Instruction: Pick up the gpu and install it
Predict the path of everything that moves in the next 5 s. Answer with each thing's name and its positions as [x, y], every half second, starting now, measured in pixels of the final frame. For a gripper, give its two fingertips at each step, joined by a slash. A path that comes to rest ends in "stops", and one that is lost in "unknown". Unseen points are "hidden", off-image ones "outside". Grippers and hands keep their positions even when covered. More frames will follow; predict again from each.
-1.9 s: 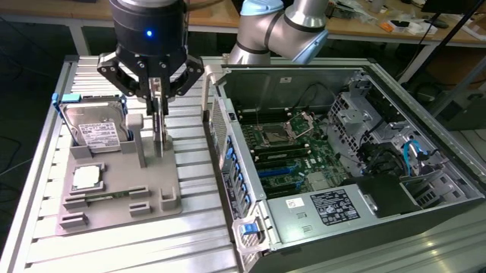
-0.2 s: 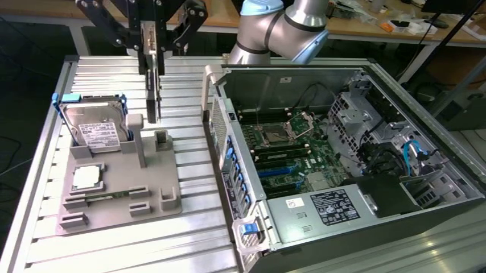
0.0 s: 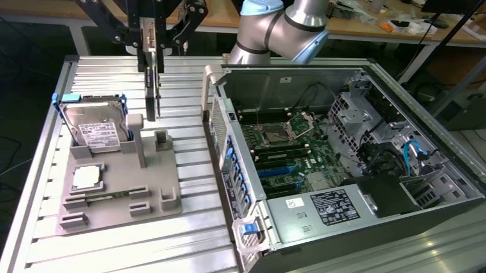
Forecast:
graphics card: [151, 75] [162, 75] [173, 75] [187, 76] [204, 77] [221, 78] [237, 79] [251, 81] [265, 83] [278, 84] [289, 86]
gripper: [159, 69]/[146, 68] [163, 69]/[150, 69] [178, 69]/[166, 69] [195, 70]/[183, 69] [211, 70]/[199, 70] [226, 71]/[215, 70] [240, 71]/[229, 71] [255, 72]/[245, 72] [268, 73]/[259, 73] [283, 75]/[273, 75] [293, 77]/[284, 77]

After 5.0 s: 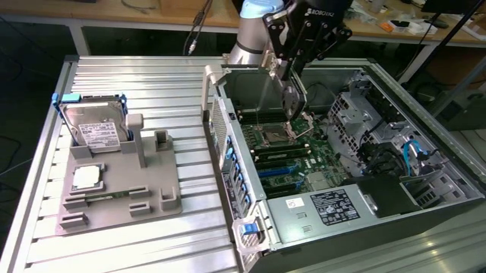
graphics card: [289, 86] [297, 87] [303, 87] [308, 88] [312, 89] [317, 89] [319, 89] [319, 89] [318, 89] stops
gripper: [293, 77]/[284, 77] [302, 79]/[293, 79] [312, 80]/[304, 80] [321, 81]/[313, 82] [326, 82]/[318, 83] stops

